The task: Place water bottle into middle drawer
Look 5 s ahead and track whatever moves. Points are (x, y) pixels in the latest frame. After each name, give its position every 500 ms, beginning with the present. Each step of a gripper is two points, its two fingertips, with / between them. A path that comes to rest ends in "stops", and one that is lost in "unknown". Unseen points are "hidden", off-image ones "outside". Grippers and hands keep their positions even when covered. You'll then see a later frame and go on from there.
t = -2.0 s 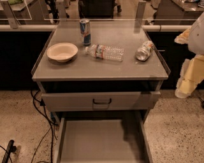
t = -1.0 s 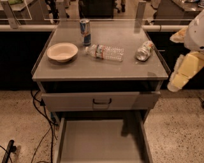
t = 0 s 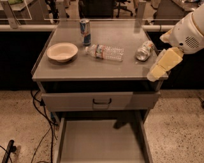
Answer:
robot gripper: (150, 79)/(161, 38) (143, 74)/(158, 36) (129, 61)/(148, 30) (125, 57)/(141, 28) (121, 57)/(134, 28) (121, 57)/(133, 28) (115, 57)/(127, 27) (111, 59)/(123, 29) (108, 60)/(118, 31) (106, 62)/(115, 34) (106, 64)/(115, 38)

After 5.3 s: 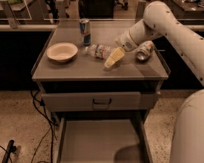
clear plastic water bottle: (105, 53) (104, 53) (104, 53) (105, 53) (108, 52) (112, 51) (120, 58) (125, 70) (126, 76) (123, 83) (122, 99)
robot gripper: (107, 66)/(115, 40) (106, 62)/(109, 47) (106, 60)/(107, 50) (107, 58)/(109, 49) (111, 58)/(114, 47) (116, 58)/(119, 46) (123, 64)/(125, 51) (127, 77)/(131, 64) (127, 83)/(131, 70) (125, 91)/(129, 77) (124, 107)/(127, 93)

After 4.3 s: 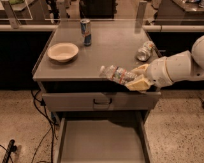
clear plastic water bottle: (124, 78) (122, 94) (120, 110) (119, 118) (114, 121) (104, 132) (103, 137) (103, 138) (103, 136) (101, 138) (100, 139)
robot gripper: (126, 85)/(130, 72) (124, 102)/(128, 88) (123, 118)/(126, 104) (120, 126)/(123, 113) (116, 128)/(119, 116) (106, 138)/(109, 127) (104, 143)/(107, 132) (104, 144)/(107, 133) (104, 141)/(107, 131) (102, 143)/(105, 133) (101, 145)/(104, 135)

